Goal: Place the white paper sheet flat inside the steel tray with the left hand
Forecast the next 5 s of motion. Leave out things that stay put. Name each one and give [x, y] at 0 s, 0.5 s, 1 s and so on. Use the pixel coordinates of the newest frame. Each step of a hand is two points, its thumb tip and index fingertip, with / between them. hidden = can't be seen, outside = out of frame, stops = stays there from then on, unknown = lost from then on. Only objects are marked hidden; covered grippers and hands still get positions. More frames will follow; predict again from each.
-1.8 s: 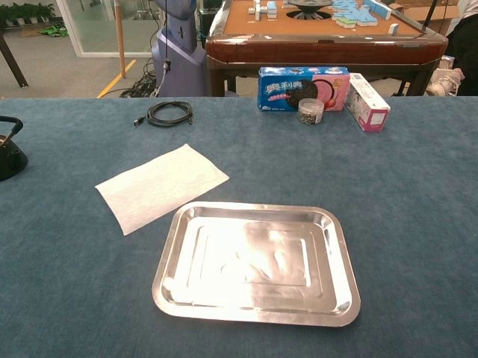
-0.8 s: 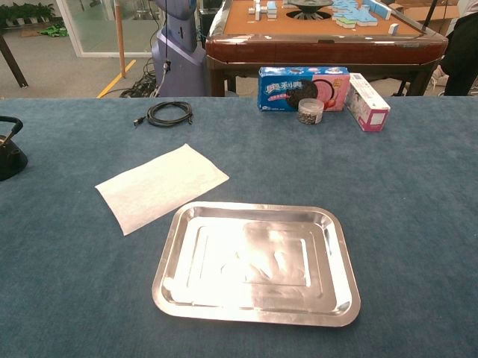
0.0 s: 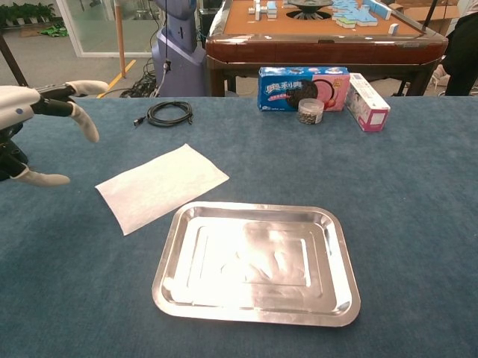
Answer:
white paper sheet: [157, 186] [157, 186] [157, 186] [157, 186] [157, 186] [157, 186] [157, 186] [157, 186] [159, 186] [162, 182] [166, 179]
five-fingered robot hand: [68, 180]/[95, 140] [86, 198]/[115, 161] [88, 211]/[114, 177] [90, 220]/[114, 187] [96, 221]/[119, 190] [105, 221]/[126, 191] [108, 222]/[128, 193] [117, 222]/[132, 195] [123, 221]/[135, 197] [127, 214]/[134, 200] [129, 207]/[131, 201]

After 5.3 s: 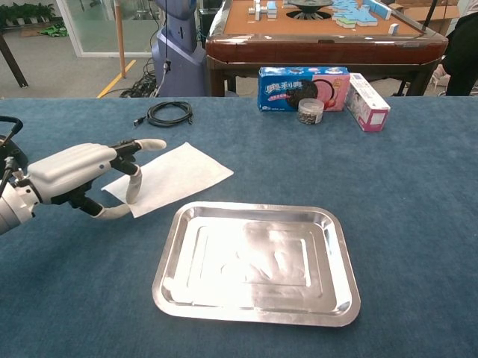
white paper sheet: [167, 179] [173, 177] [192, 193] [211, 222] [216, 240] [215, 250] [222, 251] [221, 249] [217, 240] [221, 232] [225, 236]
five-fingered robot hand: [131, 207]/[130, 202] [131, 192]/[129, 188] [133, 193]/[132, 187] [135, 218]/[136, 212] [134, 240]/[135, 234] [131, 253]/[133, 247] [142, 250]/[143, 245] [141, 243]/[142, 239] [141, 247]/[145, 237] [144, 254]/[161, 230] [137, 262]/[170, 216]

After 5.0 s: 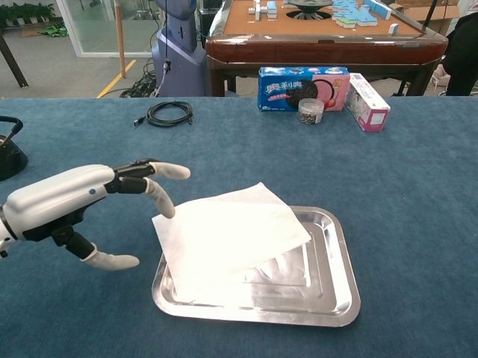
white paper sheet: [225, 236] [225, 236] [225, 236] [225, 236] [225, 236] [226, 238] [230, 248] [234, 255] [233, 249] stops
five-fingered robot hand: [137, 262]/[170, 216] [137, 241]/[175, 198] [154, 218]/[191, 206] [179, 224]/[216, 215] [189, 231]/[223, 223] [187, 241]/[219, 234] [187, 257]/[220, 252] [191, 261]/[223, 258] [196, 256]/[229, 252] [195, 244]/[227, 240] [189, 239]/[219, 236]

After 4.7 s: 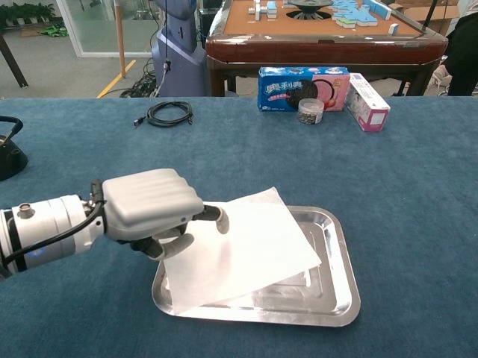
white paper sheet: [233, 248] [232, 248] [242, 257] [248, 258] [248, 252] [251, 251] [256, 258] stops
five-fingered robot hand: [192, 236]/[223, 233] [187, 241]/[216, 238] [193, 253]/[223, 249] [200, 253]/[230, 250] [202, 247]/[231, 243] [206, 247]/[235, 243] [209, 248]/[239, 245] [202, 241]/[232, 237] [193, 249]/[225, 245] [182, 258]/[215, 255] [172, 267]/[207, 262]

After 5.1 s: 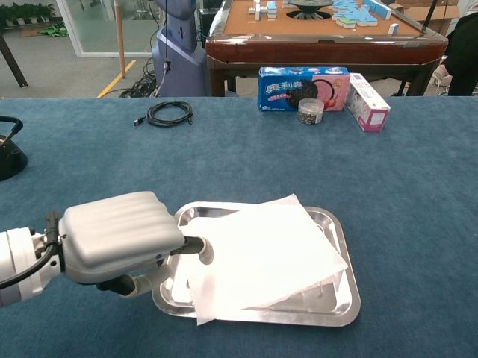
white paper sheet: [256, 258] [256, 258] [254, 257] [249, 254] [248, 253] [250, 257] [251, 257] [249, 257] [252, 260] stops
five-fingered robot hand: [170, 268]/[206, 263] [173, 276]/[205, 273] [171, 282]/[202, 280] [164, 274]/[194, 271] [159, 264]/[188, 262] [164, 284]/[195, 283] [166, 284]/[196, 282] [160, 279]/[190, 277] [164, 282]/[193, 280] [165, 279]/[195, 277] [162, 274]/[192, 271]

